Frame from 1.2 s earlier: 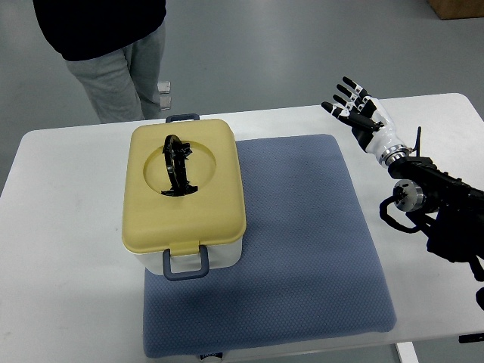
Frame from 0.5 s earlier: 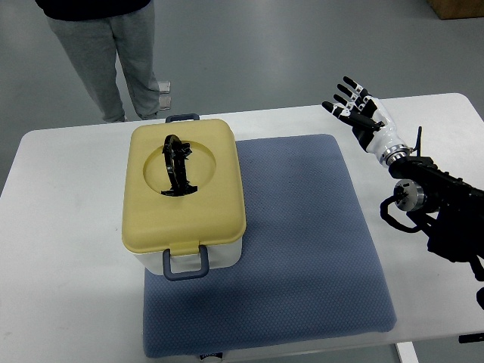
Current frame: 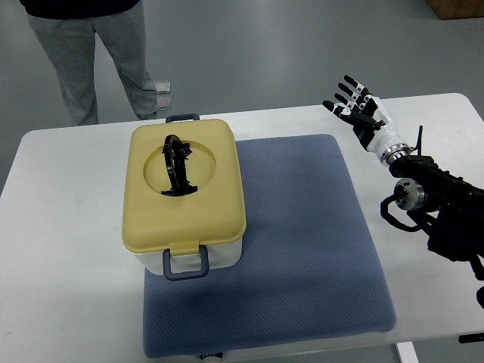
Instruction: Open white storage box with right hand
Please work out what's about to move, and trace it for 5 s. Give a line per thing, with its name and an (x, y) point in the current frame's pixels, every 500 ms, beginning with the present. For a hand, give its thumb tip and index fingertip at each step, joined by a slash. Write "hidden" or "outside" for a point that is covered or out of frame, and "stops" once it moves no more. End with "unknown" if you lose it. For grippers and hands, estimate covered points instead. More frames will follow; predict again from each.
yellow lid with black handle: (184, 188) (184, 188) (184, 188) (184, 188) (184, 188) (184, 188) (184, 188) (183, 188) (182, 188) (182, 187) (217, 139)
white and black robot hand: (324, 103)/(335, 95) (315, 95)/(327, 85) (295, 82)/(309, 68) (238, 92)/(219, 49) (204, 142)/(138, 103) (192, 173)/(124, 158) (188, 162)/(136, 162) (184, 159)/(148, 165) (181, 160)/(160, 168) (179, 151)/(156, 159) (223, 96)/(201, 99)

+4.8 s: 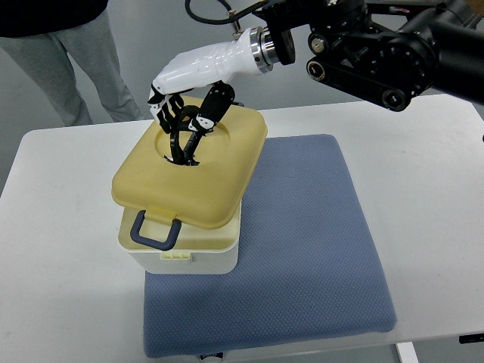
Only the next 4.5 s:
yellow lid with black handle: (189, 165) (260, 100) (315, 118) (311, 160) (309, 179) (307, 186) stops
white and black robot hand: (190, 126)/(167, 132) (273, 52)/(251, 51) (333, 77)/(312, 74) (326, 124)/(308, 121) (318, 147)/(301, 142) (312, 160)/(296, 156) (315, 156)/(281, 125) (313, 106)/(301, 73) (321, 93)/(327, 81) (320, 108)/(329, 97)

